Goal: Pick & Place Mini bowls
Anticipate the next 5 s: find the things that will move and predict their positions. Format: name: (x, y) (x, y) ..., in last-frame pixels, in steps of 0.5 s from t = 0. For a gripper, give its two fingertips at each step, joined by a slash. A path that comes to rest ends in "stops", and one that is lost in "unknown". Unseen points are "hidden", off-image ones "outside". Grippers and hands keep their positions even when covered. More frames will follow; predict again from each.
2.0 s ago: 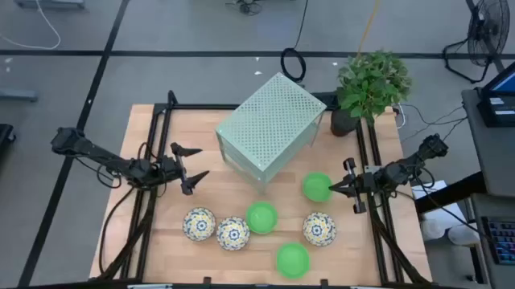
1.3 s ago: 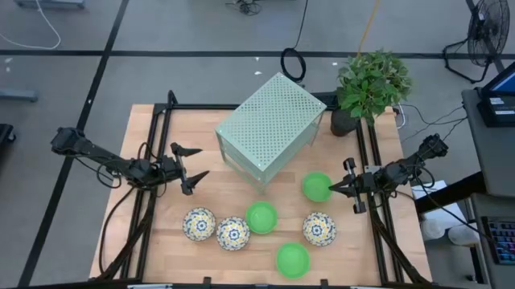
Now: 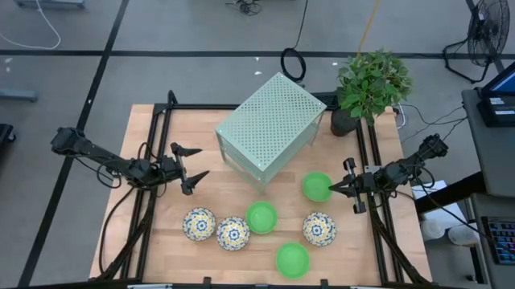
robot's right gripper: (330, 188)/(330, 188) (330, 188)/(330, 188) (330, 188)/(330, 188) (330, 188)/(330, 188) (330, 188)/(330, 188) (330, 188)/(330, 188) (327, 181)/(327, 181) (334, 173)/(334, 173) (314, 166)/(318, 158) (329, 177)/(336, 172) (324, 182)/(330, 178)

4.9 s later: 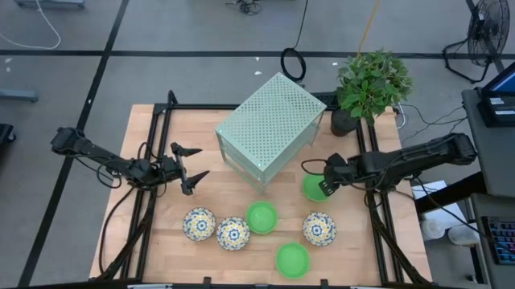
green plastic bowl: (318, 186) (318, 186) (318, 187) (314, 190) (301, 175) (287, 138) (280, 105) (293, 98) (292, 101) stops
robot's right gripper: (326, 181)/(333, 177) (326, 183)/(332, 179) (329, 183)/(330, 183) (321, 178)/(321, 178) (307, 165)/(307, 165) (283, 136)/(283, 136) (295, 93)/(295, 93) (306, 92)/(306, 92) (304, 95)/(306, 94) (300, 77)/(307, 74) (287, 175)/(285, 165)

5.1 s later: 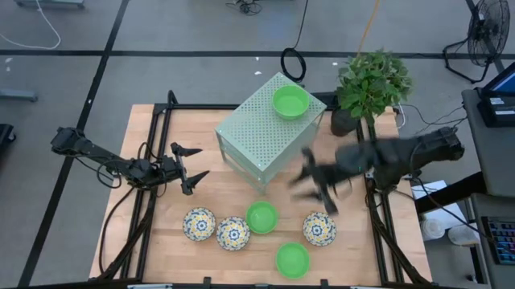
green plastic bowl: (262, 217) (262, 217) (262, 217) (262, 217) (262, 217) (260, 215) (256, 212) (250, 206) (247, 203) (244, 203) (240, 204)
robot's left gripper: (203, 151)/(209, 172) (203, 151)/(209, 172) (210, 179)/(203, 202) (219, 185)/(212, 206) (242, 186)/(245, 206) (243, 194)/(249, 211) (238, 192)/(246, 208) (232, 194)/(240, 209) (227, 190)/(237, 204) (228, 194)/(236, 207) (231, 196)/(233, 199)
robot's right gripper: (291, 200)/(287, 190) (328, 229)/(322, 220) (341, 229)/(334, 220) (338, 226)/(332, 217) stops

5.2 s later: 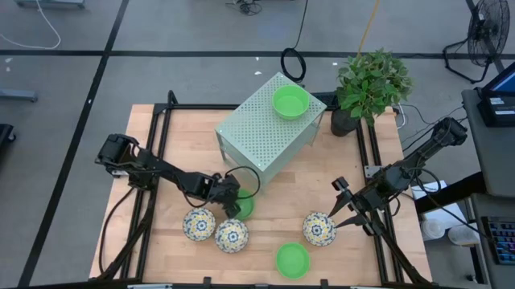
green plastic bowl: (238, 204) (239, 204) (240, 211) (250, 222) (265, 202) (269, 184) stops
robot's left gripper: (231, 197)/(233, 200) (240, 191)/(240, 192) (242, 194)/(242, 195) (257, 214)/(257, 214) (259, 176)/(260, 177) (267, 169)/(267, 169) (265, 165)/(266, 166) (266, 166)/(266, 167) (266, 174)/(267, 175) stops
robot's right gripper: (337, 226)/(331, 217) (337, 226)/(331, 217) (337, 227)/(331, 218) (331, 223)/(326, 214) (305, 199)/(306, 188) (284, 198)/(292, 178) (279, 197)/(289, 177) (280, 199)/(289, 179) (278, 189)/(287, 173) (282, 190)/(283, 189) (281, 190)/(282, 189)

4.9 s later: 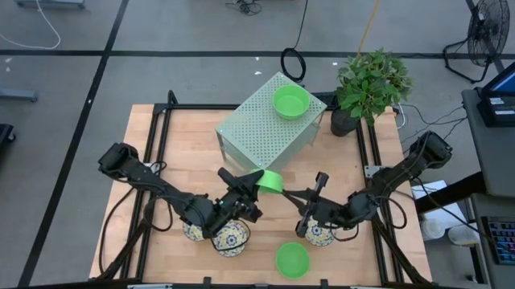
green plastic bowl: (267, 181) (266, 183) (268, 187) (271, 207) (270, 218) (273, 199) (264, 164) (267, 191) (270, 218) (265, 223) (248, 230)
robot's left gripper: (266, 175)/(266, 176) (267, 176)/(267, 176) (267, 196)/(268, 196) (256, 198)/(257, 198) (258, 207)/(259, 208) (260, 172)/(261, 173) (250, 145)/(250, 145) (259, 173)/(259, 173) (273, 205)/(274, 205) (268, 208)/(268, 208) (254, 217)/(254, 218)
robot's right gripper: (282, 189)/(282, 189) (277, 195)/(282, 183) (278, 186)/(287, 170) (275, 193)/(282, 178) (283, 208)/(289, 193) (283, 199)/(291, 184) (273, 193)/(279, 181) (286, 211)/(289, 200) (292, 229)/(295, 217) (290, 238)/(285, 223) (281, 236)/(274, 225)

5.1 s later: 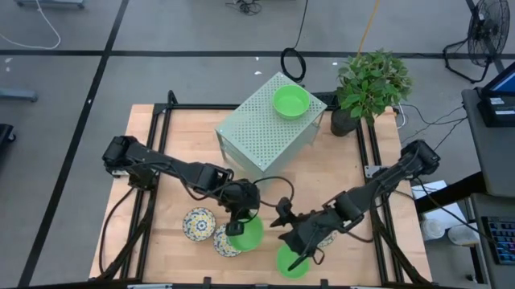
green plastic bowl: (245, 232) (243, 235) (241, 238) (249, 240) (250, 244) (252, 247) (259, 242) (267, 235) (276, 218) (286, 159) (296, 101)
robot's left gripper: (250, 218)/(250, 218) (247, 226)/(247, 226) (251, 228)/(251, 228) (259, 225)/(258, 226) (268, 225)/(267, 227) (261, 235)/(261, 237) (260, 240)/(260, 240) (272, 231)/(269, 238) (271, 218)/(263, 231) (272, 191)/(270, 203) (259, 168)/(260, 177)
robot's right gripper: (278, 237)/(271, 225) (264, 234)/(258, 227) (262, 245)/(255, 237) (267, 260)/(261, 254) (266, 259)/(265, 259) (268, 253)/(262, 247) (265, 252)/(262, 250) (274, 268)/(274, 268) (284, 228)/(284, 228) (292, 169)/(292, 169) (306, 114)/(306, 114)

